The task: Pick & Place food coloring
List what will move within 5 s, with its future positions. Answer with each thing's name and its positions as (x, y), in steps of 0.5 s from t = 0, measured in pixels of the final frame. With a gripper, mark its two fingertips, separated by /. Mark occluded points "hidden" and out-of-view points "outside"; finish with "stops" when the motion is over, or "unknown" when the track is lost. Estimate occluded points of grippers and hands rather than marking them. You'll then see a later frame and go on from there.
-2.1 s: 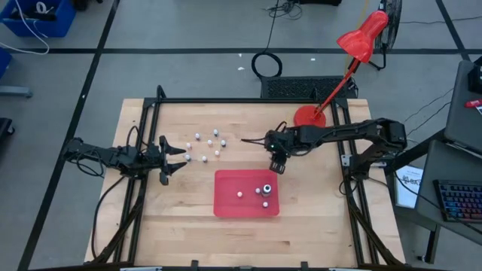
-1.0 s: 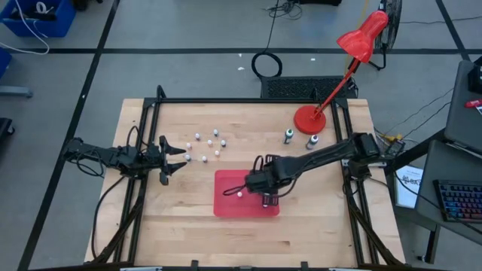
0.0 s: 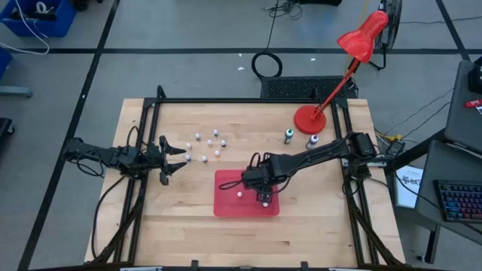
green food coloring bottle: (288, 136) (288, 136) hidden hidden hidden hidden hidden (269, 166) hidden hidden hidden
robot's right gripper: (261, 184)/(263, 172) (266, 172)/(268, 161) (283, 137)/(290, 128) (286, 131)/(293, 123) (282, 139)/(288, 133) (280, 137)/(283, 133) (271, 157)/(272, 151) (277, 167)/(279, 160) (274, 184)/(275, 177) (269, 191)/(270, 185) (269, 189)/(270, 183)

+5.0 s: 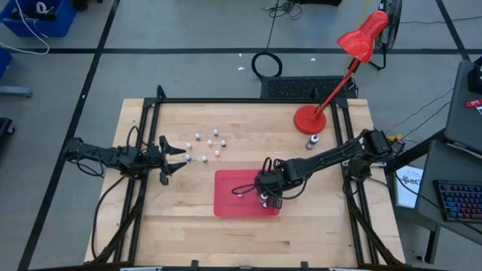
robot's right gripper: (269, 189)/(270, 183) (269, 193)/(273, 180) (278, 175)/(283, 164) (308, 141)/(317, 134) (309, 130)/(318, 123) (307, 141)/(316, 135) (305, 143)/(313, 138) (303, 145)/(307, 143) (284, 159)/(286, 154) (269, 200)/(269, 192) (268, 213)/(268, 206)

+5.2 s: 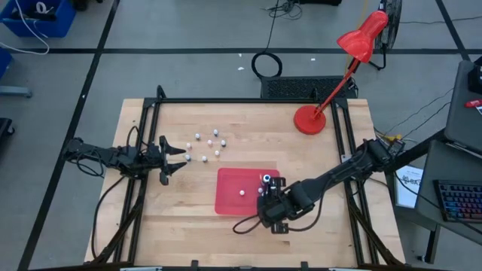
robot's right gripper: (269, 210)/(269, 203) (272, 211)/(272, 205) (272, 214)/(272, 207) (272, 217)/(274, 204) (284, 218)/(285, 206) (314, 208)/(306, 194) (309, 179)/(306, 164) (320, 146)/(319, 132) (325, 172)/(316, 159) (313, 154)/(312, 141) (306, 160)/(304, 149)

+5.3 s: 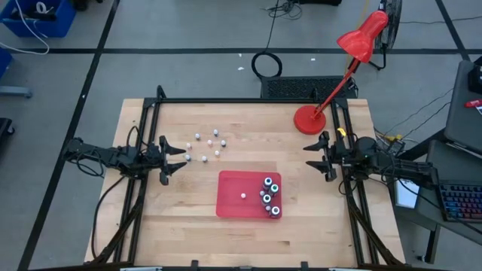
robot's left gripper: (187, 152)/(188, 163) (184, 147)/(184, 158) (180, 143)/(179, 154) (180, 139)/(183, 146) (179, 144)/(187, 151) (181, 153)/(190, 160) (185, 154)/(193, 160) (185, 155)/(194, 161) (183, 155)/(191, 161) (185, 156)/(189, 159) (198, 160)/(199, 161)

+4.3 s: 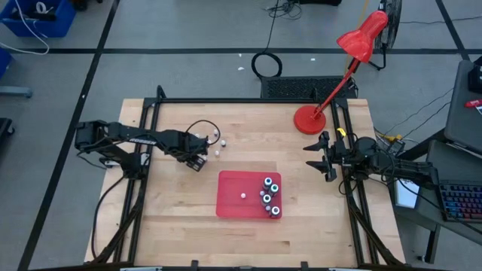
robot's left gripper: (184, 155)/(191, 160) (190, 160)/(191, 161) (209, 158)/(210, 160) (223, 170)/(224, 172) (222, 180)/(223, 183) (221, 183)/(222, 185) (224, 178)/(226, 188) (215, 149)/(218, 159) (202, 147)/(206, 156) (204, 152)/(207, 161) (204, 155)/(208, 163)

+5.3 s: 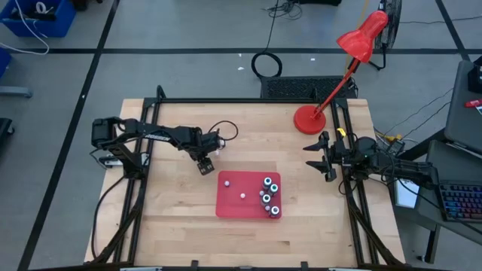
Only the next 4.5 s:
robot's left gripper: (203, 156)/(207, 164) (204, 157)/(207, 164) (206, 159)/(207, 162) (223, 171)/(224, 174) (228, 197)/(228, 200) (227, 198)/(228, 202) (225, 191)/(227, 202) (198, 150)/(203, 158) (187, 143)/(194, 149) (185, 142)/(191, 147)

